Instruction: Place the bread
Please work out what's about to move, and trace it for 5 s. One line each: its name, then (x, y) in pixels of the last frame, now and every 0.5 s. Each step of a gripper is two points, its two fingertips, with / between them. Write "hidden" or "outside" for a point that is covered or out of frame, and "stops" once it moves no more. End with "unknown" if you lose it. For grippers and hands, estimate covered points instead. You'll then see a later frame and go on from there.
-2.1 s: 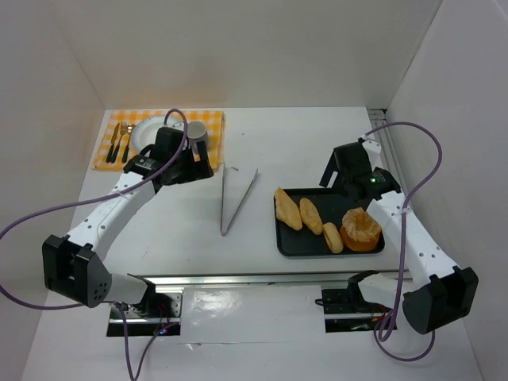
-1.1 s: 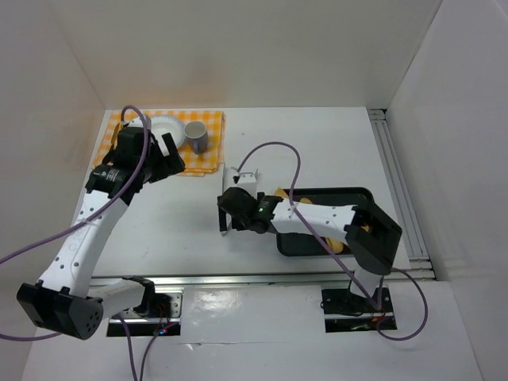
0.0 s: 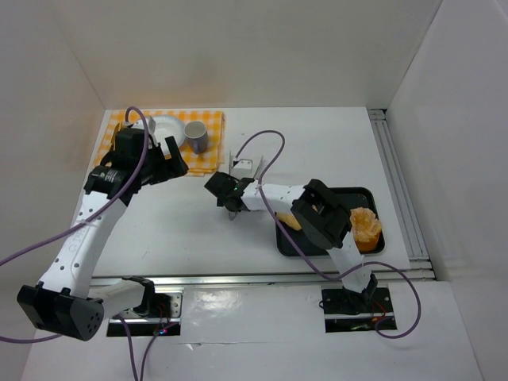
metal tongs: (240, 186) (242, 183) (249, 176) (286, 183) (300, 209) (294, 218) (291, 214) (258, 192) (193, 154) (183, 149) (176, 144)
large bread slice: (287, 210) (287, 210) (287, 210) (287, 210) (287, 210) (286, 208) (278, 197) (239, 170) (167, 129) (159, 133) (153, 137)
robot's left gripper: (160, 174)/(186, 167) (159, 176)/(186, 169) (156, 177)/(182, 169) (154, 177)/(180, 169) (156, 176)/(181, 168) (156, 176)/(182, 168) (156, 172)/(182, 164) (154, 158)/(179, 149) (121, 126)/(147, 110) (116, 128)/(142, 112) (113, 130)/(139, 114)
robot's right gripper: (229, 200)/(253, 202) (233, 189)/(256, 191) (247, 184)/(253, 185) (294, 170)/(302, 171) (294, 217)/(310, 217) (290, 224)/(303, 223) (297, 225)/(298, 225) (272, 197)/(273, 197) (192, 156)/(194, 155) (171, 148)/(173, 147) (166, 155)/(175, 151)

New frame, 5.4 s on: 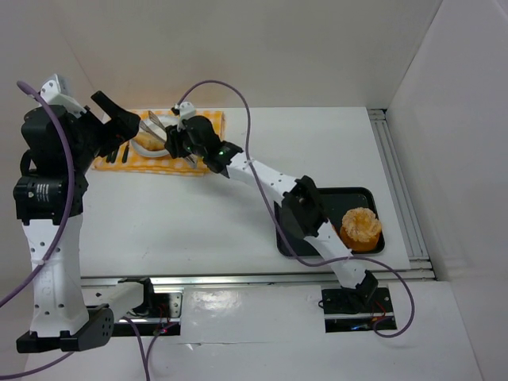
metal tongs: (170, 141) (272, 171) (308, 210) (311, 227) (309, 221) (287, 197) (202, 133) (174, 140) (171, 137) (172, 139) (173, 141)
smaller oval bread slice: hidden (310, 217) (310, 217) hidden hidden (276, 173) (184, 104) (155, 115) (154, 112) (154, 115) (155, 118)
ring-shaped bagel: (333, 237) (333, 237) (333, 237) (332, 237) (329, 238) (321, 238) stops
robot's left gripper: (110, 132)/(137, 116) (104, 128)/(132, 112) (117, 135)/(144, 120) (120, 138)/(146, 123) (121, 139)/(147, 124) (120, 138)/(146, 123) (116, 140)/(142, 124) (112, 144)/(138, 127) (111, 146)/(137, 129) stops
robot's right gripper: (165, 146)/(175, 141) (273, 157)/(287, 156) (305, 221)/(321, 222) (306, 228)/(322, 228) (309, 232)/(320, 231) (294, 197)/(296, 197) (201, 131)/(203, 130) (174, 144)/(176, 143) (172, 142)/(175, 141) stops

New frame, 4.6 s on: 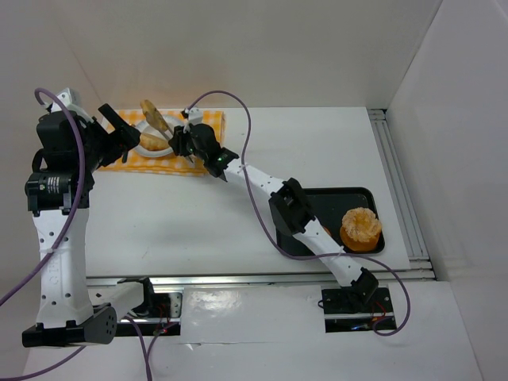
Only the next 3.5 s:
metal tongs: (172, 139) (173, 141) (175, 142) (175, 144) (178, 151) (233, 169) (268, 197) (252, 202)
smaller oval bread slice: (154, 116) (155, 119) (156, 124) stops
robot's right gripper: (169, 143)/(176, 141) (168, 144)/(178, 141) (168, 147)/(180, 143) (166, 150)/(178, 145) (174, 159)/(188, 153) (272, 180)/(286, 180) (281, 203)/(295, 204) (240, 196)/(264, 201)

